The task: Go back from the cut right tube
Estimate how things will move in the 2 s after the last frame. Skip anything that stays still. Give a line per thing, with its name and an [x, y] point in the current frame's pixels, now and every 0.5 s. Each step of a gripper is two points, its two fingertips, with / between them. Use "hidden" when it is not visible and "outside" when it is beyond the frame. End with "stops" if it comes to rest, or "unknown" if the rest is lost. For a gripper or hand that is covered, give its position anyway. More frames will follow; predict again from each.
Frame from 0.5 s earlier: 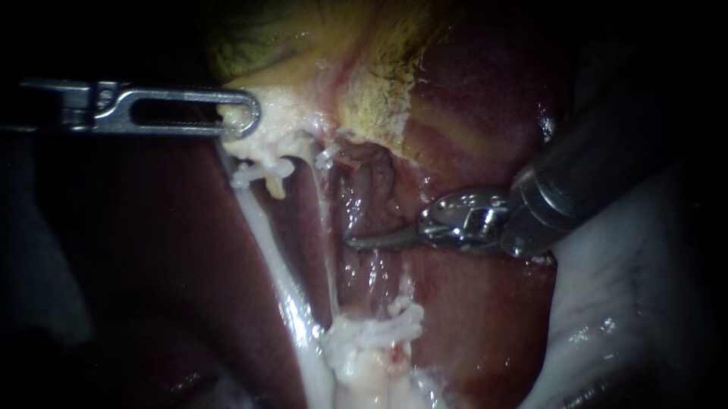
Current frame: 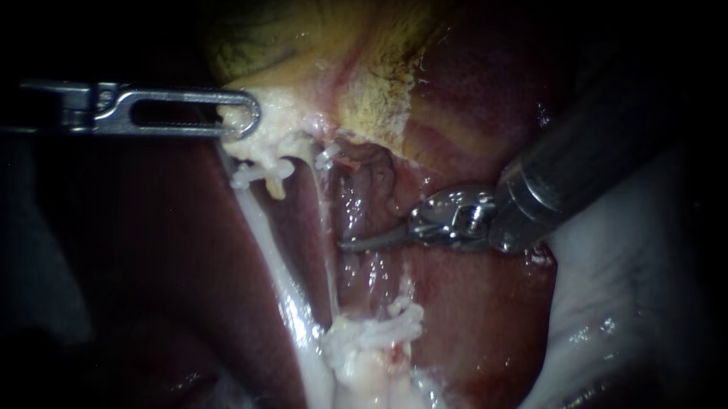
yellow-green gallbladder: [315, 70] [315, 70] [323, 72] [331, 74] [336, 75]
left gripper: [259, 114]/[253, 119] [260, 115]/[254, 120] [291, 124]/[284, 130] [322, 133]/[315, 140] [340, 139]/[333, 145]
right gripper: [340, 243]/[340, 247] [354, 235]/[350, 283] [387, 216]/[389, 269] [420, 197]/[428, 256] [440, 185]/[452, 248]

